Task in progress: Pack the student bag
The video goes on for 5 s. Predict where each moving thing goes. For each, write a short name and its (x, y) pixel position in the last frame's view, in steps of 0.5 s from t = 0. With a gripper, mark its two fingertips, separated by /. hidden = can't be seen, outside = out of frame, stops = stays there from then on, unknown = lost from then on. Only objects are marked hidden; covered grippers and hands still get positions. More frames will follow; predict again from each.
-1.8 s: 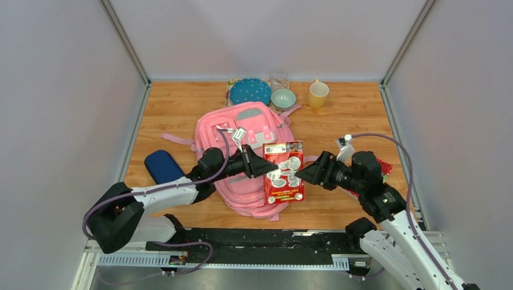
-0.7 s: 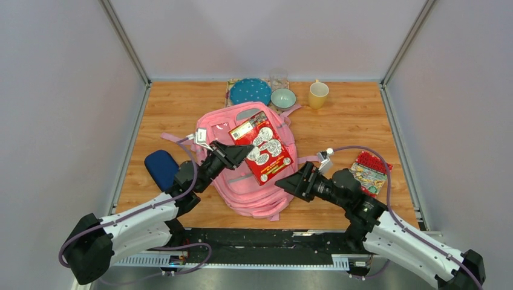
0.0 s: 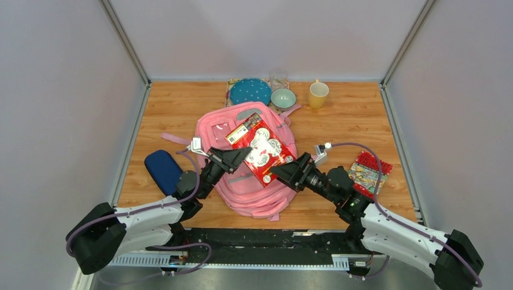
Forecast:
red book with white bubbles: (261, 149) (261, 150) (261, 151) (302, 144) (326, 160) (325, 168) (323, 170) (323, 172) (324, 178) (325, 183) (296, 183)
robot's left gripper: (250, 147)/(250, 147) (250, 149)/(250, 149) (250, 151)/(250, 150) (261, 165)/(270, 167) (256, 191)/(268, 204) (254, 176)/(266, 192) (255, 175)/(262, 187) (260, 183)/(260, 183) (263, 174)/(263, 174) (261, 155)/(261, 155) (263, 155)/(263, 155)
robot's right gripper: (270, 168)/(276, 175) (273, 160)/(276, 164) (275, 160)/(276, 161) (310, 156)/(311, 157) (335, 172)/(336, 173) (333, 178)/(334, 179) (331, 180)/(333, 181) (331, 180)/(332, 181) (335, 185)/(337, 186) (336, 191)/(337, 192) (303, 191)/(304, 192)

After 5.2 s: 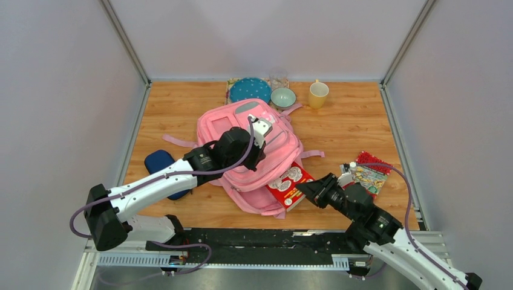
red book with white bubbles: (285, 179) (268, 164) hidden hidden hidden hidden hidden hidden hidden hidden hidden
robot's left gripper: (264, 155)/(264, 155) (264, 155)/(264, 155) (262, 154)/(262, 154) (261, 157)/(261, 157) (262, 157)/(262, 157) (261, 152)/(261, 152) (260, 157)/(260, 157) (256, 166)/(256, 166) (254, 168)/(262, 173) (264, 157)/(275, 166) (288, 153)/(299, 162)
robot's right gripper: (296, 186)/(297, 187) (280, 172)/(281, 173) (264, 157)/(265, 159) (259, 164)/(265, 176) (258, 165)/(266, 176) (247, 151)/(251, 156) (258, 162)/(268, 172) (287, 171)/(300, 180) (325, 160)/(342, 174) (361, 161)/(373, 183) (375, 172)/(387, 195)

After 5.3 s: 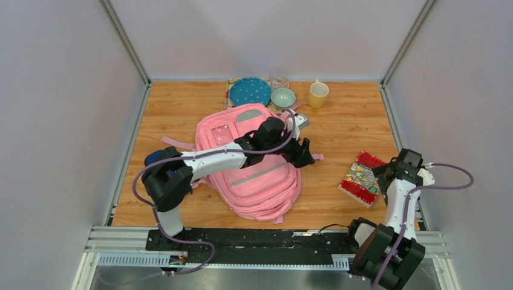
red book with colorful illustration: (366, 178) (366, 178) (363, 174) (359, 170) (357, 168) (355, 166) (352, 160) (325, 155) (293, 151) (282, 159) (277, 163)
robot's left gripper: (304, 152)/(315, 162) (325, 155)/(334, 164) (334, 162)/(343, 169) (338, 166)/(343, 169) (336, 166)/(340, 167) (333, 166)/(336, 168) (318, 159)/(329, 166) (277, 150)/(290, 159) (258, 148)/(272, 156) (255, 149)/(268, 157) (266, 153)/(273, 162)
robot's right gripper: (377, 177)/(387, 199) (368, 177)/(377, 196) (363, 176)/(370, 191) (357, 174)/(362, 185) (356, 168)/(361, 180) (357, 174)/(357, 175) (354, 168)/(354, 168) (338, 154)/(339, 154) (305, 163)/(305, 163) (294, 168)/(294, 168) (291, 175)/(292, 175)

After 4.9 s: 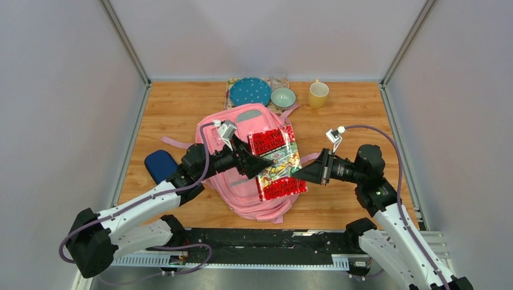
red book with colorful illustration: (277, 163) (266, 163) (253, 162) (252, 159) (252, 159) (269, 159) (287, 159) (302, 161) (314, 163) (318, 165) (320, 167)
robot's left gripper: (264, 151)/(273, 162) (268, 159)/(270, 161) (240, 154)/(243, 154) (245, 152)/(246, 152) (247, 156)/(247, 156) (249, 159)/(249, 159) (244, 156)/(257, 160) (227, 178)/(243, 185) (241, 177)/(254, 193) (252, 177)/(263, 194) (257, 178)/(261, 186)
robot's right gripper: (292, 174)/(292, 174) (290, 172)/(296, 172) (297, 172)/(307, 176) (277, 177)/(285, 182) (268, 171)/(275, 176) (268, 173)/(269, 173) (294, 171)/(296, 172) (312, 171)/(314, 173) (320, 176)/(322, 177) (322, 177)/(324, 179) (325, 180)/(327, 181)

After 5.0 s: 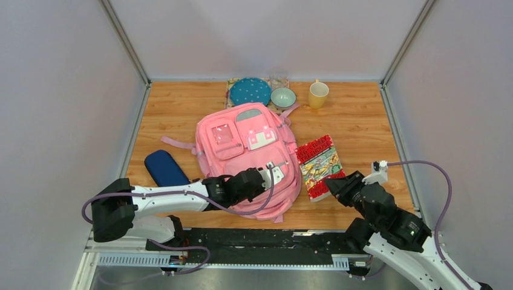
red book with colorful illustration: (321, 167) (325, 173) (329, 178) (309, 186) (280, 174) hidden hidden hidden hidden hidden hidden
robot's left gripper: (258, 180)/(260, 184) (259, 179)/(259, 179) (259, 165)/(259, 165) (259, 159)/(259, 159) (260, 157)/(260, 157) (258, 152)/(258, 152) (254, 150)/(254, 150) (254, 151)/(254, 151) (255, 151)/(255, 151) (254, 151)/(254, 151) (255, 159)/(255, 159)
robot's right gripper: (326, 180)/(328, 182) (329, 184)/(331, 186) (336, 190)/(338, 192) (317, 197)/(318, 199) (287, 182)/(288, 184) (261, 158)/(263, 160) (256, 160)/(264, 171) (266, 172)/(266, 172) (262, 166)/(262, 166) (260, 157)/(260, 157) (283, 164)/(288, 169)

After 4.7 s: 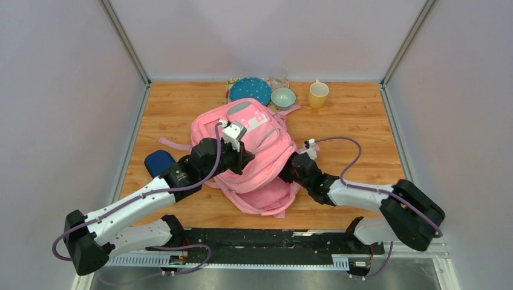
robot's left gripper: (254, 155)/(254, 155) (256, 163)/(256, 163) (249, 169)/(258, 174) (219, 174)/(232, 177) (211, 184)/(225, 186) (213, 184)/(227, 186) (216, 184)/(229, 186) (216, 184)/(229, 186) (217, 183)/(230, 185) (222, 184)/(234, 186) (226, 183)/(237, 187)
robot's right gripper: (268, 163)/(270, 165) (295, 177)/(300, 183) (308, 193)/(316, 200) (291, 192)/(302, 198) (293, 177)/(304, 184) (295, 171)/(302, 175) (296, 171)/(299, 172) (292, 171)/(292, 171) (278, 167)/(278, 167) (273, 162)/(273, 162) (276, 151)/(276, 151)

